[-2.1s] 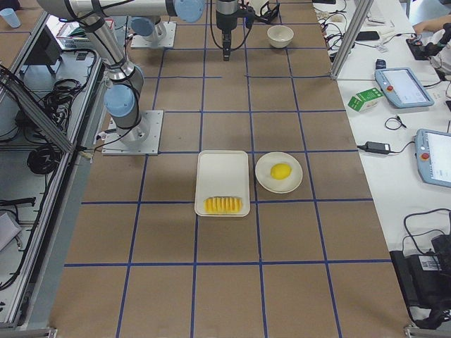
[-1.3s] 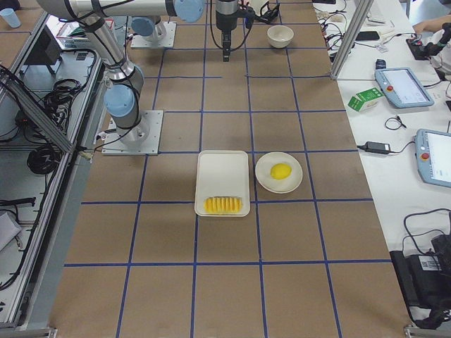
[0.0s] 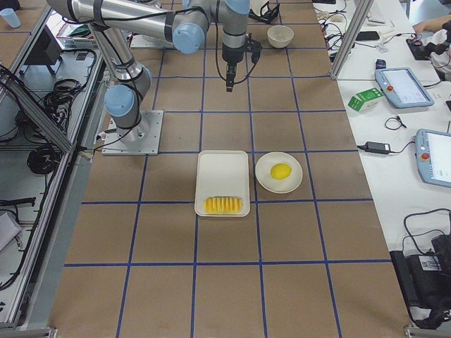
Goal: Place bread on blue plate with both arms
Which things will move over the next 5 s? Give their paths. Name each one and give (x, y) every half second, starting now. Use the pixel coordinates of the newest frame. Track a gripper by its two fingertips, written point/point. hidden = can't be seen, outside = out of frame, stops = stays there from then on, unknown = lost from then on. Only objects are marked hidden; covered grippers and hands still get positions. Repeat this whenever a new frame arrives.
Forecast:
yellow ridged bread: (223, 205) (223, 205) (223, 205) (223, 205) (223, 205) (223, 205) (222, 201) (222, 196) (226, 165) (232, 123) (236, 88)
black robot gripper: (229, 92)/(230, 87) (229, 134)/(229, 128) (228, 176)/(228, 170) (229, 198)/(229, 192) (229, 214)/(229, 207) (227, 216)/(227, 208) (226, 209)/(226, 202) (226, 201)/(226, 195) (230, 169)/(230, 163) (235, 126)/(236, 121) (239, 90)/(240, 85)

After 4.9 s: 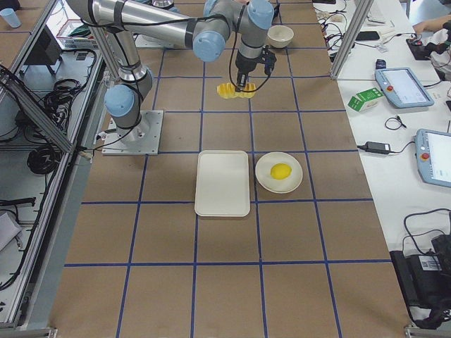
yellow ridged bread: (236, 90) (234, 78) (234, 72) (235, 71) (237, 70) (246, 69) (251, 68) (249, 68) stops
black robot gripper: (240, 92)/(240, 87) (236, 79)/(237, 75) (236, 73)/(237, 69) (238, 73)/(238, 68) (240, 72)/(241, 67) (248, 70)/(249, 66) (252, 69)/(253, 65) (251, 69)/(252, 65) (249, 69)/(250, 65) (250, 69)/(251, 65) (253, 69)/(253, 65)

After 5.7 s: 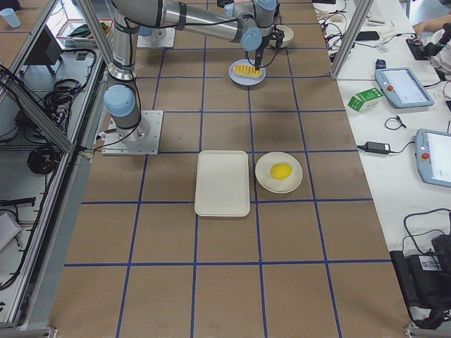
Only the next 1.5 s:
black robot gripper: (257, 70)/(257, 65) (245, 67)/(246, 62) (234, 64)/(234, 59) (228, 62)/(228, 58)

